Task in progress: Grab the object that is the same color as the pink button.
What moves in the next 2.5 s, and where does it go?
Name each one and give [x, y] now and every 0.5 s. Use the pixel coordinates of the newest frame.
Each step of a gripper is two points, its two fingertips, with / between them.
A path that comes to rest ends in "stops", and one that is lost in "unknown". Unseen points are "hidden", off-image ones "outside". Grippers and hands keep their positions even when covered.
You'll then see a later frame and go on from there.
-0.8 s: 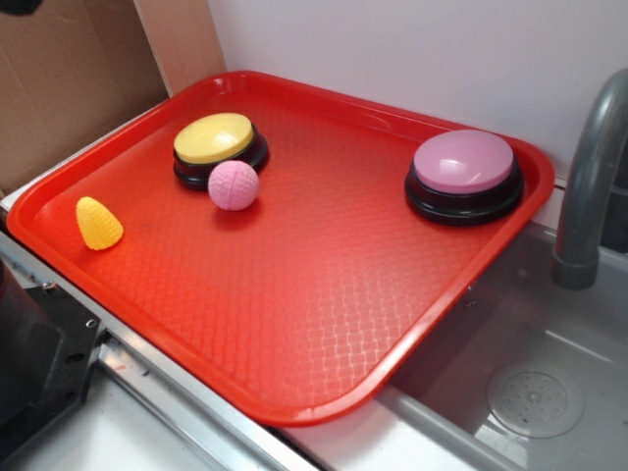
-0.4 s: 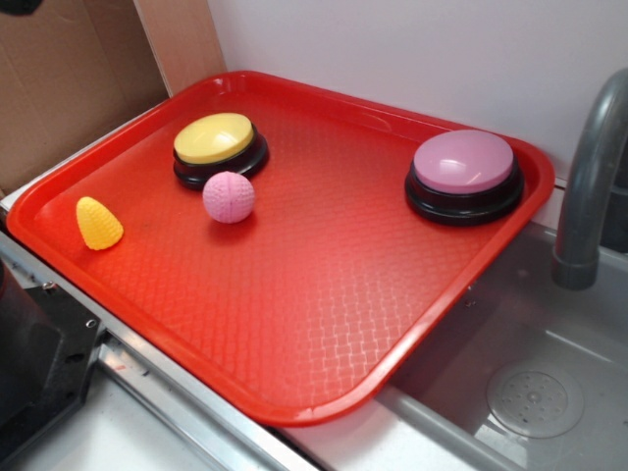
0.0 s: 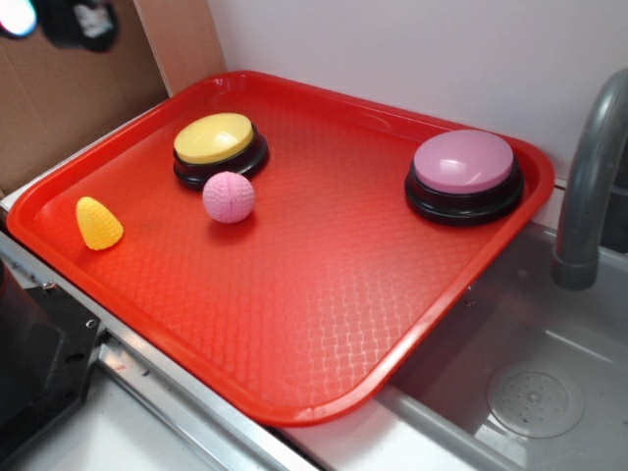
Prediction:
pink dimpled ball: [229, 197] [229, 193] [229, 192] [222, 174] [215, 155] [209, 140]
robot's right gripper: [36, 46]/[102, 55] [124, 128]/[208, 118] [184, 177]/[261, 159] [204, 205]/[274, 186] [204, 198]/[253, 187] [189, 131]/[237, 131]

